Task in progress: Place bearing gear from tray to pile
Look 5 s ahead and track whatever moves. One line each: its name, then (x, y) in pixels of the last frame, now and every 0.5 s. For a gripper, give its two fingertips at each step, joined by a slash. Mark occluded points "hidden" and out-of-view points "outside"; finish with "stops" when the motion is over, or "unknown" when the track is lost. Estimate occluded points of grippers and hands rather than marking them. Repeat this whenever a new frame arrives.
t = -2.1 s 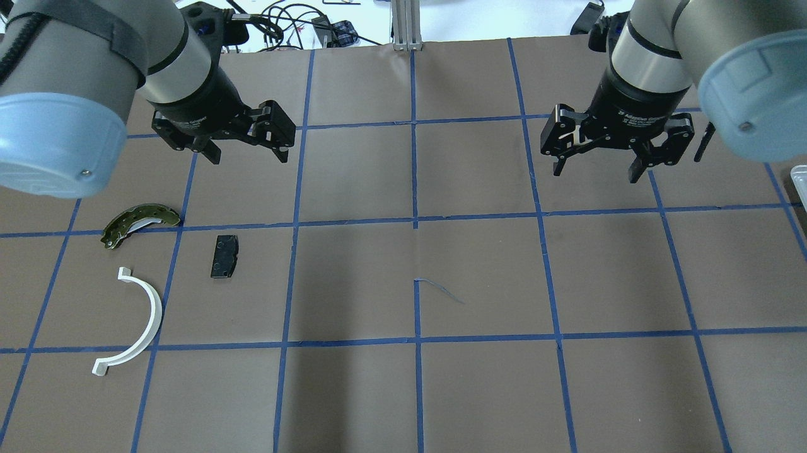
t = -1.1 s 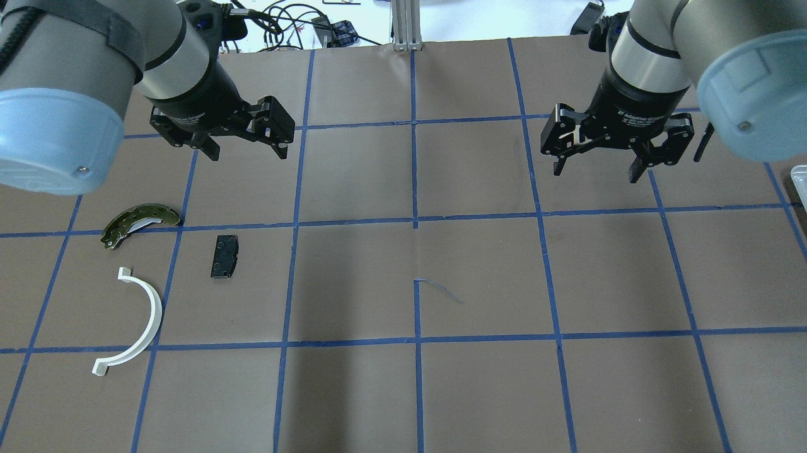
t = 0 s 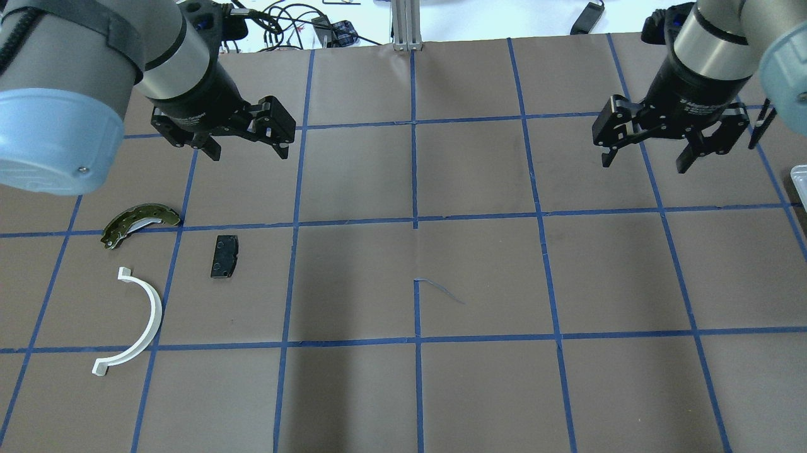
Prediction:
robot's right gripper: (610, 162)/(679, 168) (700, 164)/(766, 164) (799, 179)/outside outside outside outside outside outside outside outside outside

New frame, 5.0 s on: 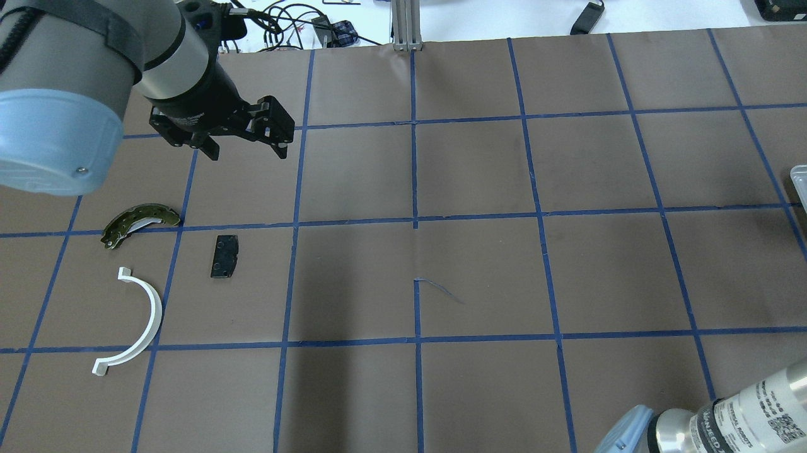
small black bearing gear: hidden hidden (730, 174) (637, 169) (530, 190) (471, 210) (420, 229) (380, 244) stops
robot's left gripper: (221, 155)/(282, 153) (221, 155)/(282, 152) (220, 155)/(282, 153) (220, 155)/(282, 153) (220, 155)/(282, 153) (220, 155)/(282, 153) (220, 155)/(282, 153) (220, 155)/(282, 153) (224, 158)/(285, 156) (247, 184)/(303, 181) (293, 210)/(341, 209)
robot's right gripper: outside outside (754, 179)/(761, 177) (636, 170)/(643, 169) (527, 191)/(534, 191) (441, 212)/(447, 213) (395, 239)/(401, 240) (382, 238)/(397, 240) (393, 204)/(439, 209) (497, 161)/(543, 163) (610, 153)/(658, 149)

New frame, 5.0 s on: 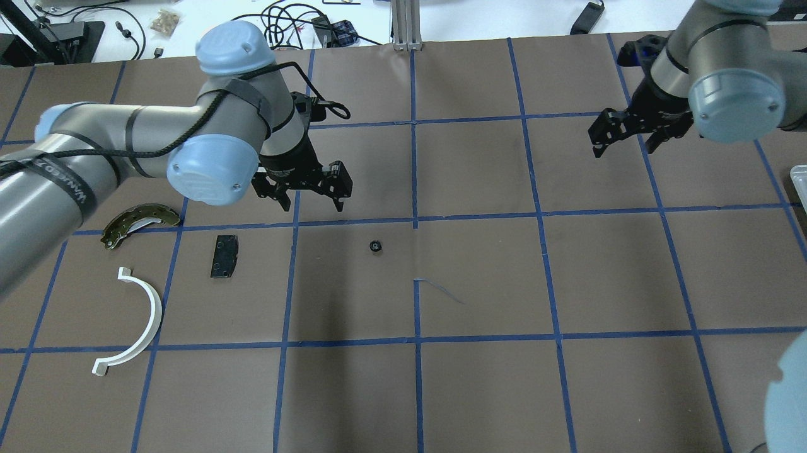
small black bearing gear: (376, 247) (376, 247) (376, 247) (376, 247) (349, 226) (261, 214) (194, 237) (178, 264) (179, 271) stops
robot's left gripper: (290, 207)/(338, 207) (332, 233)/(376, 231) (359, 244)/(398, 245) (371, 244)/(389, 245) (349, 223)/(360, 222) (256, 213)/(266, 213) (191, 237)/(202, 237) (173, 263)/(183, 264) (164, 263)/(188, 264) (143, 223)/(186, 223) (152, 149)/(204, 145)
robot's right gripper: (600, 153)/(649, 150) (714, 164)/(761, 152) (798, 183)/outside outside outside outside outside outside outside outside (792, 164)/(801, 160)

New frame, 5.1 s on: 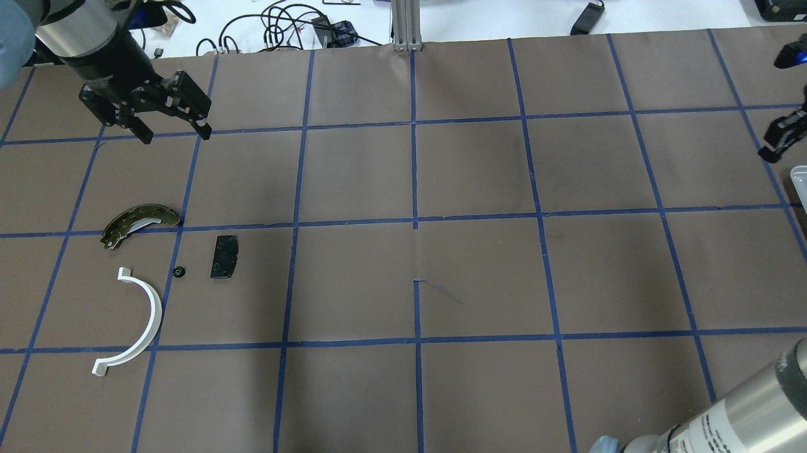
small black bearing gear: (768, 156) (655, 140) (558, 161) (467, 196) (406, 235) (386, 249) stops
robot's left gripper: (154, 140)/(207, 136) (163, 134)/(226, 133) (169, 148)/(232, 147) (172, 146)/(235, 144) (174, 144)/(237, 142) (174, 145)/(237, 144) (192, 166)/(250, 164) (274, 210)/(323, 210) (343, 238)/(389, 237) (355, 248)/(398, 247) (360, 250)/(396, 251)
robot's right gripper: (766, 155)/(776, 152) (654, 139)/(665, 137) (552, 158)/(564, 158) (461, 194)/(473, 195) (399, 235)/(410, 236) (376, 244)/(393, 245) (386, 209)/(431, 213) (479, 173)/(530, 178) (555, 172)/(615, 175) (578, 162)/(646, 164) (574, 162)/(642, 165)

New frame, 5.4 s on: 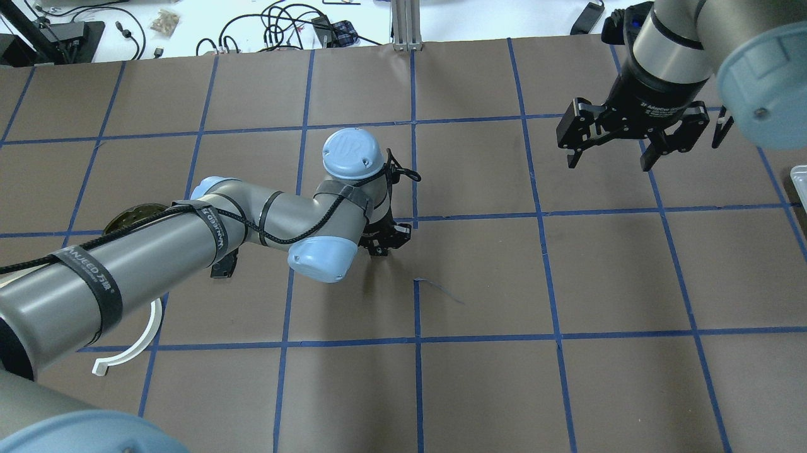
small black bearing gear: (382, 252) (308, 239) (233, 227) (176, 237) (180, 251) stops
robot's left gripper: (373, 250)/(384, 250) (332, 222)/(343, 222) (232, 221)/(244, 222) (170, 238)/(181, 239) (173, 254)/(184, 254) (166, 245)/(189, 246) (174, 213)/(218, 216) (213, 154)/(266, 158) (215, 130)/(278, 134) (200, 141)/(267, 146) (199, 143)/(265, 147)

